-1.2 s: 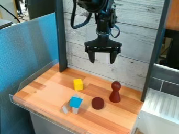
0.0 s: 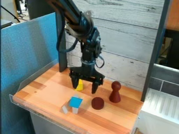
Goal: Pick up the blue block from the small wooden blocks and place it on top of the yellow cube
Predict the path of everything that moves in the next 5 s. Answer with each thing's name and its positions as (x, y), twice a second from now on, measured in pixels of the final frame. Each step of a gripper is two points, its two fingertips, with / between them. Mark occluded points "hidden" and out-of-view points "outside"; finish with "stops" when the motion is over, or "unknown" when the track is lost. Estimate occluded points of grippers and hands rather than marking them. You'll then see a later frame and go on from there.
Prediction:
blue block: (76, 102) (76, 102) (76, 102) (75, 102) (77, 96) (80, 85) (81, 78) (79, 78) (80, 80) stops
black robot gripper: (75, 88)/(93, 93) (71, 94)/(89, 99) (69, 97)/(86, 103) (69, 97)/(83, 102) (73, 92)/(83, 95) (74, 83)/(86, 84) (75, 76)/(86, 76) (73, 76)/(84, 76) (74, 78)/(84, 78) stops

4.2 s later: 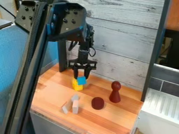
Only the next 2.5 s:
blue block: (82, 81) (81, 80) (80, 79) (79, 79) (78, 81) (79, 82)
black robot gripper: (76, 79)/(86, 79) (75, 78)/(85, 78) (74, 77)/(85, 78) (73, 78)/(84, 78) (72, 79)/(83, 79) (72, 81)/(84, 81)

